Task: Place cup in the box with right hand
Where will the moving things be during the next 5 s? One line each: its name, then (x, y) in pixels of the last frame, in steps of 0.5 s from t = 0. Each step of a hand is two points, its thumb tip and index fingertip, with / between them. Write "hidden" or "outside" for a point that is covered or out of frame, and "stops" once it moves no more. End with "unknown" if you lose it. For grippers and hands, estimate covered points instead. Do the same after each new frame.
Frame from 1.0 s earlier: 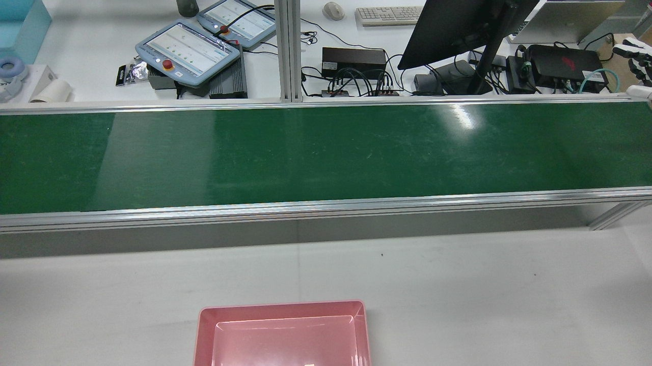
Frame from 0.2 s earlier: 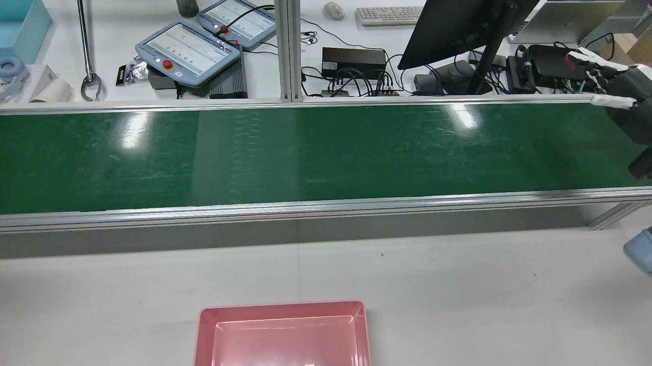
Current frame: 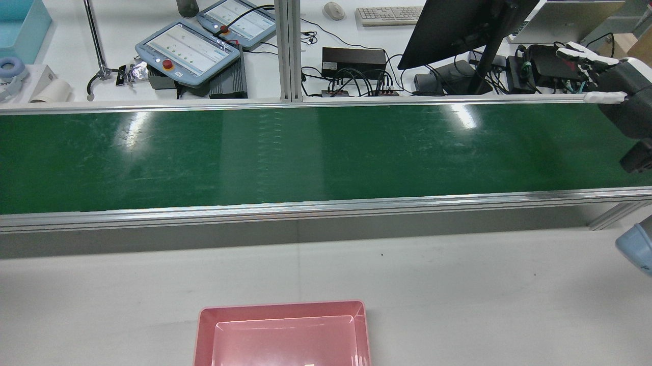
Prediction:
blue plastic cup: hidden (16, 132) (63, 131) (121, 129) (179, 127) (237, 126) (293, 124) (348, 123) (400, 121) (448, 120) (499, 119)
right robot hand: (586, 98)/(558, 50) (577, 95)/(554, 50) (573, 106)/(550, 59) (573, 108)/(548, 62) (569, 109)/(547, 63) (571, 116)/(547, 67) (577, 120)/(551, 72) (581, 125)/(555, 76) (582, 127)/(556, 78) (578, 128)/(554, 81) (570, 128)/(550, 85)

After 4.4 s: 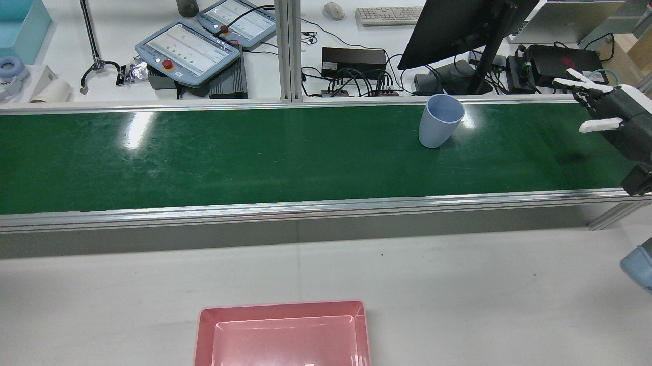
blue plastic cup: (440, 120) (490, 120) (541, 119) (568, 117) (584, 95) (555, 79) (443, 150) (350, 258) (320, 320) (310, 331) (311, 336)
right robot hand: (580, 128)/(554, 80) (572, 128)/(550, 85) (564, 128)/(546, 89) (558, 129)/(546, 97) (562, 108)/(552, 94) (530, 97)/(515, 90) (425, 180)/(408, 159) (337, 293)/(304, 251) (325, 357)/(270, 280) (337, 365)/(268, 290) (425, 244)/(375, 197)

